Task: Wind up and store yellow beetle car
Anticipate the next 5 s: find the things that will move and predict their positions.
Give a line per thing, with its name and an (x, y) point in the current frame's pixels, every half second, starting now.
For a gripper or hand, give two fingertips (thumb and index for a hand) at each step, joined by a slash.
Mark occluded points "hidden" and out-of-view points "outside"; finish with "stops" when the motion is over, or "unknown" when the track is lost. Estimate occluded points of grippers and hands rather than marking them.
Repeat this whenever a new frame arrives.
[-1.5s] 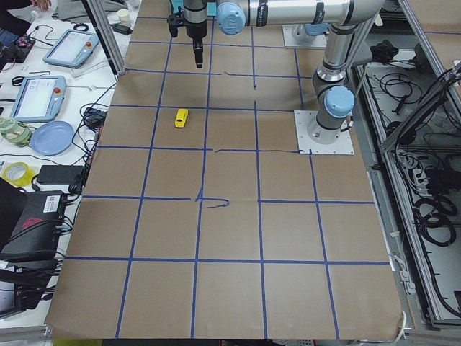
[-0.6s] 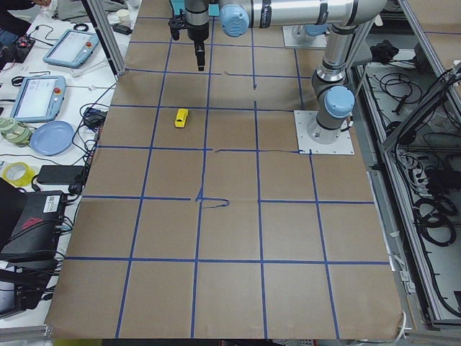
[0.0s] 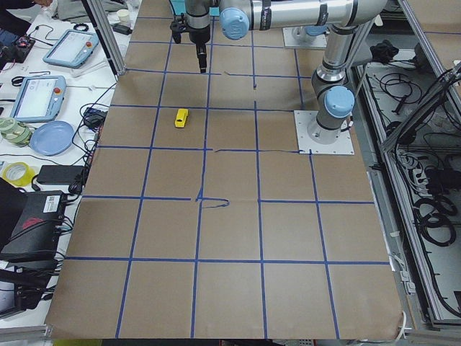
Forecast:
black robot gripper: (203, 73)/(202, 66) (203, 73)/(202, 66) (203, 73)/(202, 66) (202, 74)/(202, 67) (199, 79)/(204, 74) (188, 91)/(199, 88) (178, 103)/(195, 102) (173, 110)/(193, 111) (173, 112)/(192, 114) stops
human hand: (44, 6)/(49, 5) (44, 6)/(49, 5) (44, 6)/(49, 5) (44, 6)/(50, 5) (45, 7)/(51, 4) (45, 7)/(54, 7) (46, 8)/(56, 9) stops

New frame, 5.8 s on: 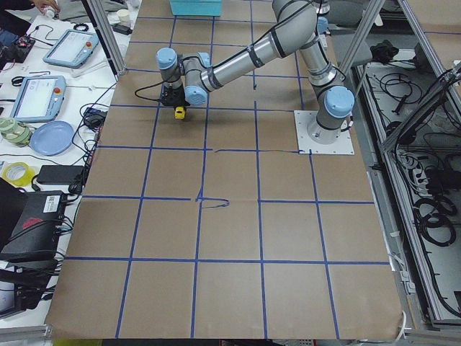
yellow beetle toy car: (181, 110) (181, 111) (181, 111) (181, 111) (181, 120) (180, 129) (179, 141) (181, 139) hidden hidden hidden
black robot gripper: (175, 110)/(186, 110) (176, 110)/(186, 111) (176, 110)/(187, 111) (176, 110)/(187, 111) (175, 119)/(186, 120) (174, 128)/(185, 129) (173, 139)/(184, 141) (176, 137)/(187, 141) (178, 122)/(186, 123) (178, 103)/(184, 98) (183, 87)/(186, 80)

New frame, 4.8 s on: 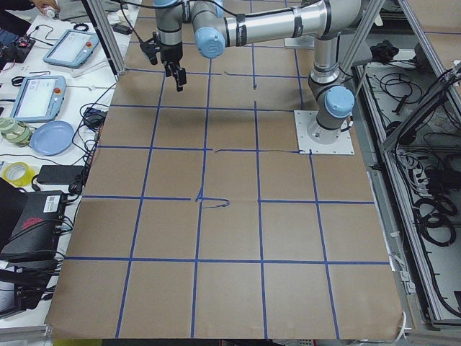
black robot gripper: (179, 92)/(183, 84) (188, 81)/(190, 74) (198, 70)/(197, 63) (202, 63)/(201, 56) (204, 61)/(203, 54) (204, 63)/(203, 56) stops

